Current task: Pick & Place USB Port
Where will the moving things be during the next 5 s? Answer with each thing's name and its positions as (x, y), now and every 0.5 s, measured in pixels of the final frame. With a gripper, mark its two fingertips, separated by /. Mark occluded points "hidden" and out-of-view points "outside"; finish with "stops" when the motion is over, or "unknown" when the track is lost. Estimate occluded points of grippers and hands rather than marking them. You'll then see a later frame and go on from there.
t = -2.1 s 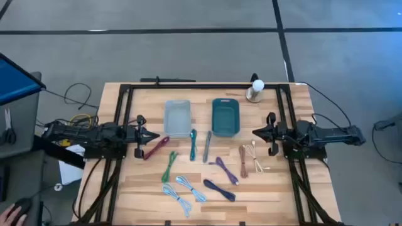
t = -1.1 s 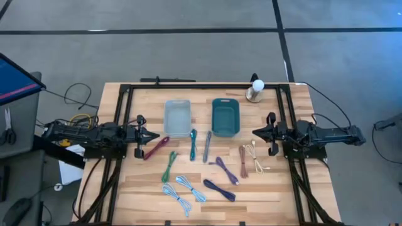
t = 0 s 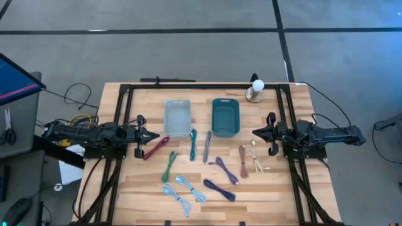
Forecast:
robot's right gripper: (252, 131)/(252, 131) (252, 131)/(252, 131) (252, 131)/(252, 131) (253, 131)/(253, 130) (253, 129)/(253, 129) (257, 123)/(257, 122) (255, 140)/(255, 140) (255, 153)/(256, 152) (254, 157)/(257, 153) (252, 162)/(256, 157) (253, 159)/(254, 159)

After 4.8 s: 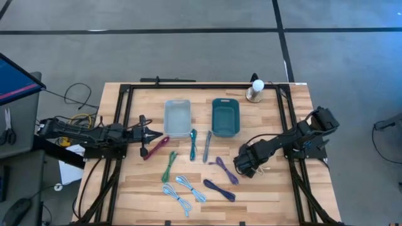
cream USB cable: (254, 159) (248, 148) (242, 136) (232, 123) (225, 116) (221, 116) (222, 118) stops
robot's right gripper: (253, 161)/(255, 158) (255, 158)/(255, 157) (245, 144)/(246, 144) (233, 123)/(233, 123) (224, 117)/(224, 117) (222, 117)/(222, 117) (223, 118)/(223, 117) (222, 118)/(224, 115) (229, 126)/(231, 123) (225, 131)/(226, 128) (233, 134)/(233, 131)

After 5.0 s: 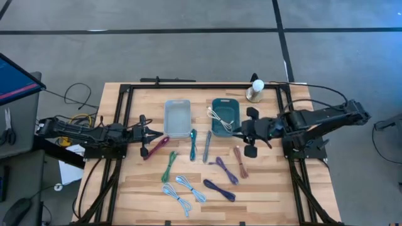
robot's left gripper: (163, 134)/(163, 134) (163, 134)/(163, 134) (163, 133)/(163, 134) (163, 133)/(163, 133) (157, 130)/(157, 131) (156, 136)/(157, 136) (156, 138)/(157, 139) (159, 140)/(163, 145) (157, 142)/(161, 148) (158, 145)/(159, 146) (161, 143)/(161, 144)
robot's right gripper: (233, 134)/(233, 131) (244, 130)/(245, 127) (243, 124)/(244, 121) (240, 117)/(240, 114) (237, 120)/(238, 118) (236, 115)/(237, 113) stops

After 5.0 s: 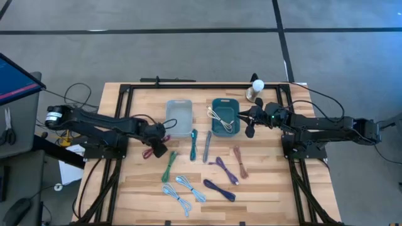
maroon USB cable: (156, 147) (160, 134) (171, 117) (175, 110) (177, 115) (179, 118) stops
robot's left gripper: (161, 143)/(161, 144) (165, 132)/(165, 132) (176, 113)/(176, 113) (179, 108)/(179, 108) (180, 111)/(181, 112) (181, 109)/(183, 111) (183, 107)/(184, 111) (178, 127)/(177, 131) (174, 127)/(173, 131) stops
robot's right gripper: (236, 115)/(237, 113) (236, 115)/(237, 113) (236, 115)/(237, 113) (237, 114)/(237, 112) (237, 114)/(237, 112) (237, 114)/(237, 112) (236, 115)/(237, 113) (234, 117)/(235, 115) (247, 126)/(248, 124) (249, 141)/(252, 139) (244, 158)/(251, 153)

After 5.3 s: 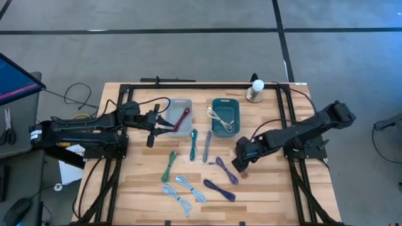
pink USB cable: (241, 162) (241, 162) (242, 161) (239, 163) (229, 149) (221, 125) (223, 111) (225, 113) (226, 117) (224, 119) (224, 121)
robot's right gripper: (237, 164)/(244, 160) (238, 169)/(244, 163) (241, 166)/(243, 164) (240, 167)/(240, 167) (228, 151)/(228, 150) (225, 123)/(225, 123) (224, 112)/(224, 112) (225, 116)/(225, 116) (225, 120)/(225, 120) (221, 118)/(223, 116) (215, 132)/(215, 129)

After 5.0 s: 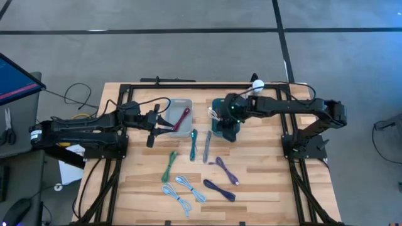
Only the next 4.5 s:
robot's right gripper: (215, 132)/(215, 129) (214, 138)/(213, 135) (206, 133)/(206, 130) (211, 137)/(212, 134) (213, 145)/(213, 140) (209, 145)/(208, 137) (206, 149)/(204, 142) (208, 154)/(204, 148) stops

